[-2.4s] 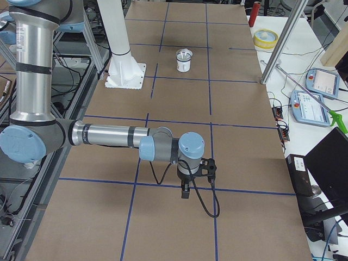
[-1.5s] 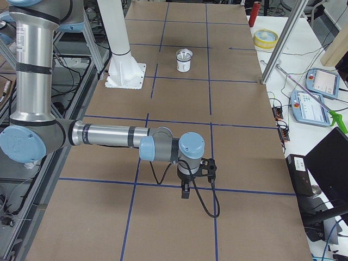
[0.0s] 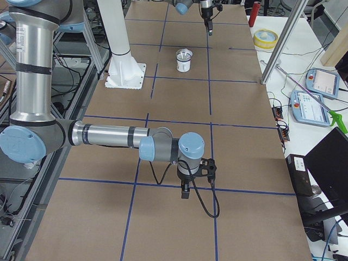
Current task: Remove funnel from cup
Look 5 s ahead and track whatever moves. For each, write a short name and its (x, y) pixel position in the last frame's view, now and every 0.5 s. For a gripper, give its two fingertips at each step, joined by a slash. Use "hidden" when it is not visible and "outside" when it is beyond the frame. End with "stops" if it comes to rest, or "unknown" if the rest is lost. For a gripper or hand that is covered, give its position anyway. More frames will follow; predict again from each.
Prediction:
clear glass funnel: (184, 55) (184, 55) (184, 55) (184, 55) (184, 55) (184, 55) (186, 52) (189, 44) (193, 35) (211, 35) (227, 37)
robot's left gripper: (206, 34)/(209, 38) (193, 48)/(197, 54) (187, 56)/(190, 63) (185, 58)/(188, 64) (185, 59)/(187, 63) (184, 60)/(186, 64) (183, 60)/(184, 61) (182, 55)/(182, 55) (192, 38)/(192, 38) (215, 26)/(215, 25) (230, 33)/(231, 33)

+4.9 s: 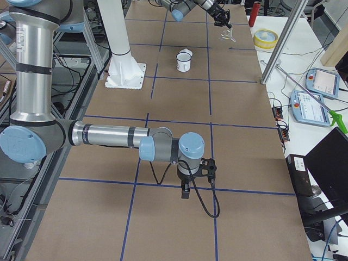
clear glass funnel: (227, 35) (227, 44) (226, 52) stops
robot's left gripper: (229, 30)/(229, 30) (231, 44)/(231, 44) (228, 50)/(228, 49) (228, 50)/(228, 50) (223, 48)/(230, 43) (217, 42)/(223, 42) (209, 36)/(210, 42) (193, 36)/(193, 41) (188, 42)/(189, 48) (185, 47)/(186, 54) (184, 48)/(185, 54)

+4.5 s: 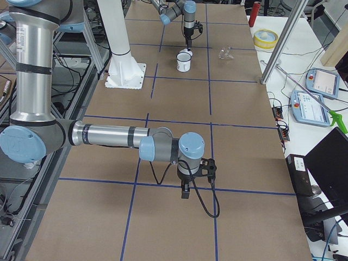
robot's left gripper: (185, 47)/(186, 54) (184, 48)/(185, 54) (184, 49)/(185, 54) (183, 51)/(184, 55) (183, 52)/(184, 54) (183, 49)/(183, 51) (182, 43)/(183, 45) (184, 47)/(185, 49) (183, 51)/(184, 53) (181, 53)/(182, 56) (181, 53)/(182, 56)

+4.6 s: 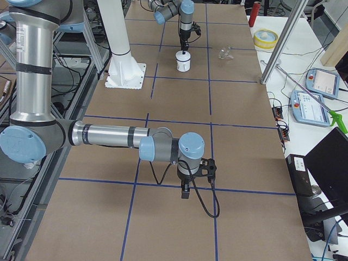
robot's left gripper: (181, 53)/(182, 56) (181, 53)/(182, 56) (182, 53)/(183, 56) (182, 49)/(185, 56) (192, 34)/(193, 40) (204, 8)/(203, 14) outside/(197, 2) outside/(189, 0) outside stops

